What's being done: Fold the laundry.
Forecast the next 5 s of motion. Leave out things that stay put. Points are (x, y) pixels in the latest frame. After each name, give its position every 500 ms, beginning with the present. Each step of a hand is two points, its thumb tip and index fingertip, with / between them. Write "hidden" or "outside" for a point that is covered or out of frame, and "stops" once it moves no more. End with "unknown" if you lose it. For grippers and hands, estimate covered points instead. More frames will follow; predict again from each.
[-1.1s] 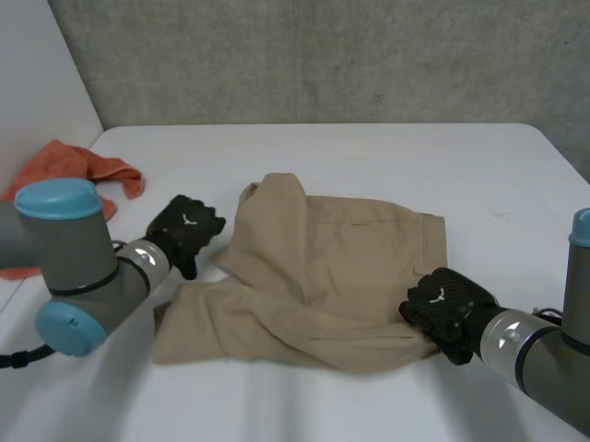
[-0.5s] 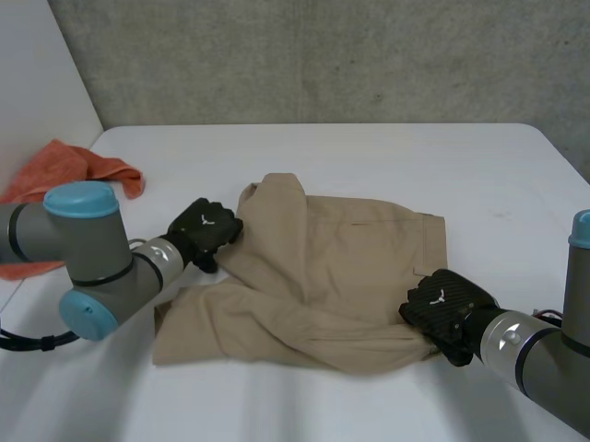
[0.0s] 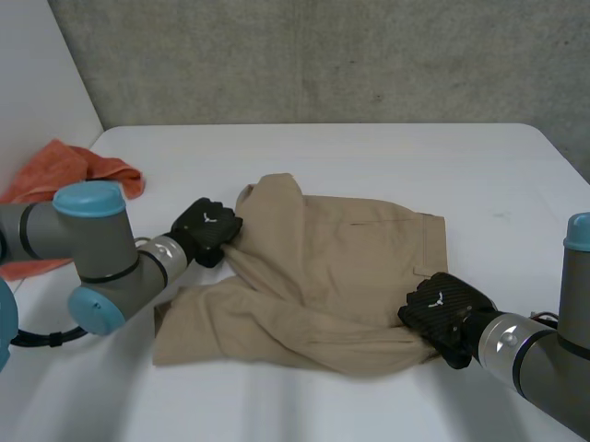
khaki shorts: (306, 282) (300, 283) (299, 282) (299, 281) (305, 284) (313, 294) (335, 283) (348, 271) (361, 274) (383, 279) (386, 282)
left black-gloved robot hand: (221, 254)/(237, 234) (182, 269)/(196, 246) (186, 273)/(212, 205) (202, 322)/(226, 261) (195, 334)/(213, 294) (201, 315)/(226, 272) (233, 262)/(262, 204) (235, 247)/(269, 172) (224, 262)/(260, 177) (222, 274)/(257, 186) (246, 271)/(281, 178)
right black-gloved robot hand: (431, 348)/(402, 317) (431, 348)/(401, 317) (430, 340)/(400, 308) (430, 342)/(400, 309) (435, 354)/(404, 323) (449, 327)/(419, 296) (463, 283)/(436, 241) (475, 273)/(446, 205) (482, 264)/(451, 194) (487, 242)/(454, 193) (479, 233)/(447, 183)

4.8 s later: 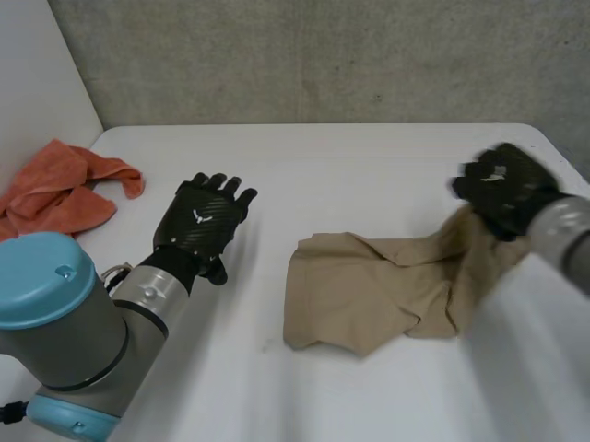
khaki shorts: (396, 282) (371, 282) (354, 284) (350, 289) (346, 293) (343, 294) (341, 293) (339, 291) (372, 250) (497, 208) (542, 204)
left black-gloved robot hand: (220, 282)/(254, 192) (285, 255)/(321, 158) (318, 251)/(355, 153) (305, 280)/(342, 192) (291, 310)/(330, 231) (288, 308)/(329, 227) (292, 285)/(336, 195) (296, 262)/(343, 163) (296, 253)/(344, 152) (294, 250)/(339, 151) (294, 248)/(338, 149)
right black-gloved robot hand: (490, 229)/(455, 192) (463, 240)/(435, 170) (437, 258)/(412, 172) (413, 287)/(388, 208) (389, 316)/(363, 244) (381, 324)/(361, 262) (386, 317)/(373, 267) (390, 310)/(386, 272) (425, 233)/(414, 207) outside outside

